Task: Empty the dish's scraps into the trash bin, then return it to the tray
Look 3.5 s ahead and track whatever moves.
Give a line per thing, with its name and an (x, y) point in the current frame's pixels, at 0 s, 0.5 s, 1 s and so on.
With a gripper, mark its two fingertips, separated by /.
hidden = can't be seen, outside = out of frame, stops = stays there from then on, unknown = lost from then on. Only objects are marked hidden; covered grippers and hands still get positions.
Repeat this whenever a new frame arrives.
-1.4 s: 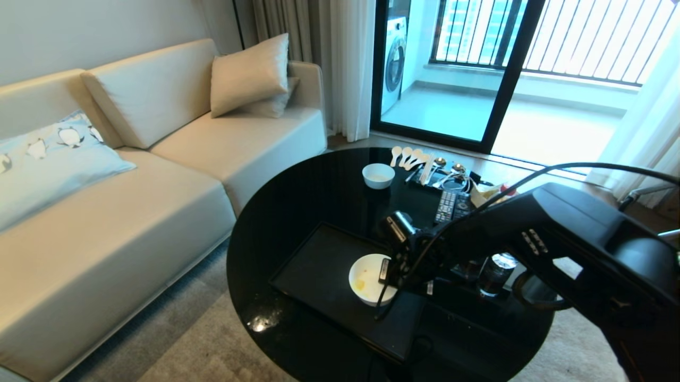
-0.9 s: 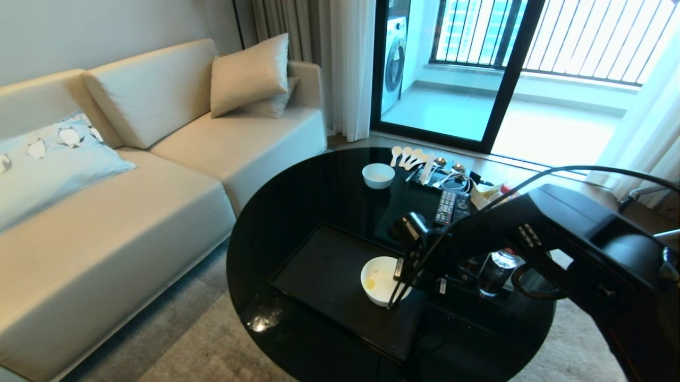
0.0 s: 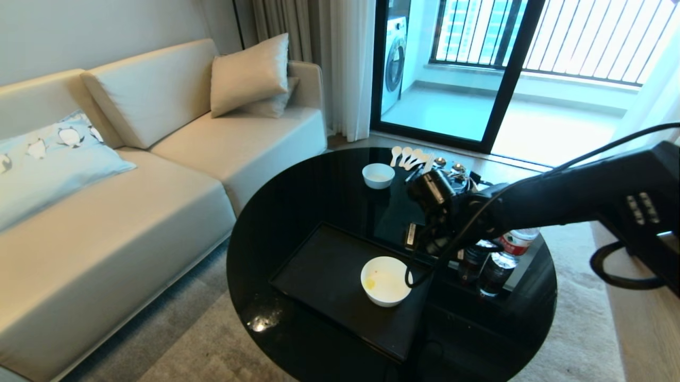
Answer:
robot's right gripper: (404, 244)/(442, 253) (433, 227)/(473, 227) (514, 249)/(516, 249) (626, 271)/(628, 271) outside outside outside outside

